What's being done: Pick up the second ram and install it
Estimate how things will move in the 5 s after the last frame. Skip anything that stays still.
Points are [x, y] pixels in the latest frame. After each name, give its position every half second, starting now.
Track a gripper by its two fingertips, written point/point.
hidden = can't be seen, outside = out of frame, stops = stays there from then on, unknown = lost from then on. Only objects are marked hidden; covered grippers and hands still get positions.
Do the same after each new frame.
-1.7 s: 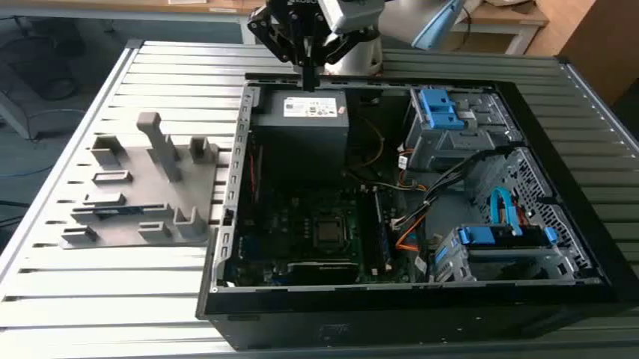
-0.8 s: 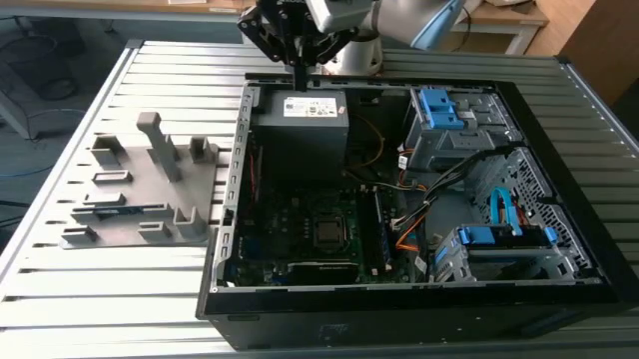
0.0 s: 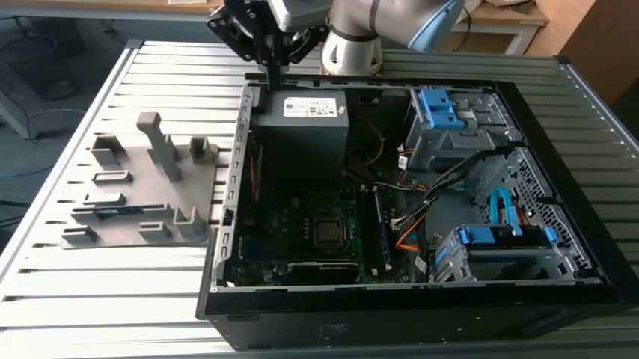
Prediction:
gripper: [278, 86]/[278, 86] [269, 86]/[269, 86] [260, 85]/[260, 85] [252, 85]/[251, 85] [244, 85]/[243, 85] [233, 85]/[233, 85] [223, 85]/[223, 85] [214, 84]/[214, 84] [206, 84]/[206, 84] [198, 84]/[197, 84] [190, 84]/[190, 84]

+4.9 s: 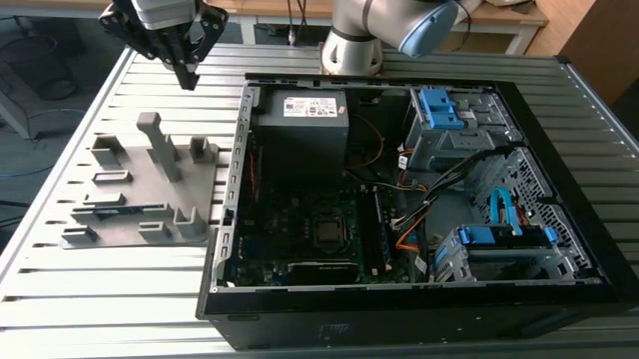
gripper: [191, 84]/[191, 84] [182, 84]/[182, 84] [173, 84]/[173, 84] [165, 84]/[165, 84] [158, 85]/[158, 85] [151, 85]/[151, 85] [145, 86]/[145, 86] [138, 88]/[138, 88] [131, 91]/[131, 91] [126, 94]/[126, 94] [119, 97]/[119, 97]

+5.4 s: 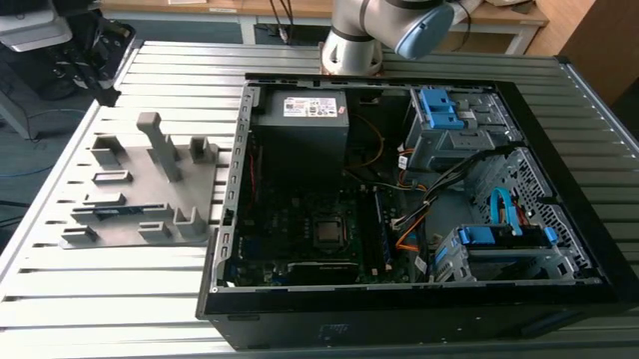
gripper: [111, 100]/[111, 100] [105, 106]/[105, 106] [103, 112]/[103, 112] [101, 117]/[101, 117] [99, 121]/[99, 121] [97, 125]/[97, 125] [95, 129]/[95, 129] [94, 133]/[94, 133] [94, 137]/[94, 137] [94, 141]/[94, 141] [94, 145]/[94, 145]

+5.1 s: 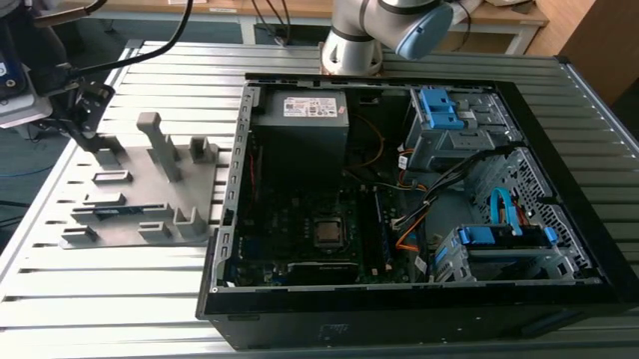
gripper: [94, 146]/[94, 146] [95, 150]/[95, 150] [97, 153]/[97, 153] [99, 156]/[99, 156] [102, 159]/[101, 159] [103, 162]/[103, 162] [106, 165]/[105, 165] [108, 168]/[107, 168] [109, 170]/[109, 170] [111, 173]/[111, 173] [113, 175]/[112, 175]

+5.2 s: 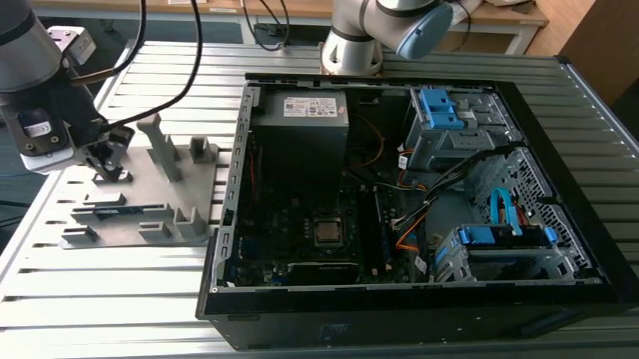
gripper: [113, 176]/[113, 176] [114, 178]/[114, 178] [116, 180]/[116, 180] [117, 183]/[117, 183] [116, 190]/[116, 190] [118, 194]/[118, 194] [118, 197]/[118, 197] [116, 201]/[116, 201] stops

